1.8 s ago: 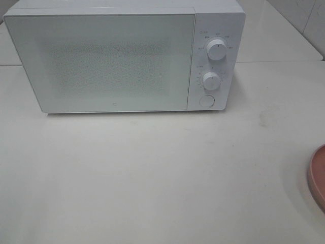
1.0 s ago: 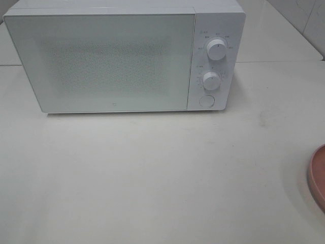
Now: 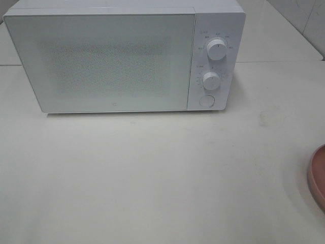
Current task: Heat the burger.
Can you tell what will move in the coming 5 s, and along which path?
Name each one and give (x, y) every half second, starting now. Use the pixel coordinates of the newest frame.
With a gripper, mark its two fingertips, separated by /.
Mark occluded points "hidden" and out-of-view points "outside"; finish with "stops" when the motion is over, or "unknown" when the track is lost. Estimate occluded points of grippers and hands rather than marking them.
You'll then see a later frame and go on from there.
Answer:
right gripper: outside (303, 93)/(303, 87) (277, 84)/(278, 80) (238, 96)/(239, 91) (229, 97)/(231, 92) (220, 98)/(222, 93) (211, 100)/(214, 95) (229, 109)/(231, 106) (224, 114)/(225, 111) (212, 119)/(214, 117) (206, 109)/(208, 106)

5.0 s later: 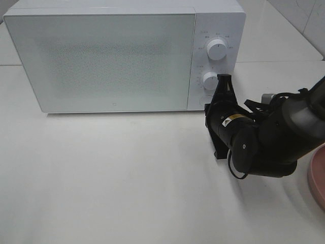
white microwave door: (107, 63) (107, 63) (107, 63) (107, 63) (102, 75) (86, 94) (73, 106) (71, 108) stops
right gripper: (206, 109)/(208, 106) (206, 104)/(207, 102) (205, 103)/(207, 101) (204, 102)/(206, 100) (204, 101)/(206, 99) (204, 101)/(206, 99) (204, 99)/(205, 97) (203, 107)/(205, 104) (203, 123)/(205, 120) (217, 142)/(228, 138) (243, 156)/(264, 151)

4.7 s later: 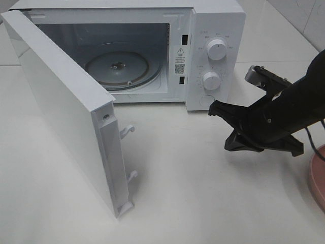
right gripper: (225, 148)/(244, 145) (255, 162)/(278, 155) (285, 175)/(312, 164) (295, 189)/(322, 175) (295, 201)/(324, 185) (288, 208)/(320, 190) (300, 206)/(320, 193) (317, 202)/(323, 196) (320, 204)/(324, 197) (322, 201)/(324, 194) (316, 187)/(319, 181)

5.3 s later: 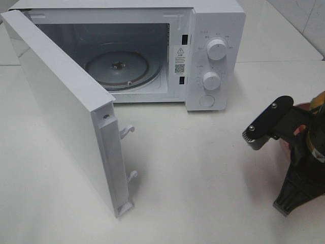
pink plate: (324, 138) (287, 142) (254, 142) (229, 138) (207, 132) (185, 126) (176, 115) (166, 104) (153, 95) (137, 89) (122, 79)
burger: (324, 117) (287, 114) (244, 119) (217, 117) (195, 113) (172, 109) (164, 98) (155, 86) (142, 77) (126, 73) (110, 65)
right gripper: (307, 176)/(311, 170) (287, 172)/(290, 165) (272, 167)/(274, 160) (257, 158)/(259, 151) (242, 149)/(244, 142) (227, 139)/(229, 132) (218, 128)/(220, 121) (208, 116)/(210, 109) (193, 106)/(195, 99) (173, 98)/(175, 91) (153, 87)/(155, 81)

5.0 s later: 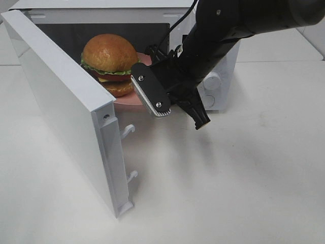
pink plate: (122, 79) (120, 73) (119, 68) (122, 65) (125, 61) (123, 62) stops
burger: (110, 65) (109, 58) (108, 51) (110, 49) (112, 47) (112, 48) stops
right gripper: (153, 87)/(155, 81) (145, 84)/(147, 78) (139, 81)/(140, 75) (138, 78)/(139, 72) (136, 75)/(137, 69) (131, 79)/(133, 68) (135, 91)/(137, 68) (146, 101)/(148, 70) (165, 103)/(169, 73) (194, 113)/(208, 92) (238, 138)/(263, 134)

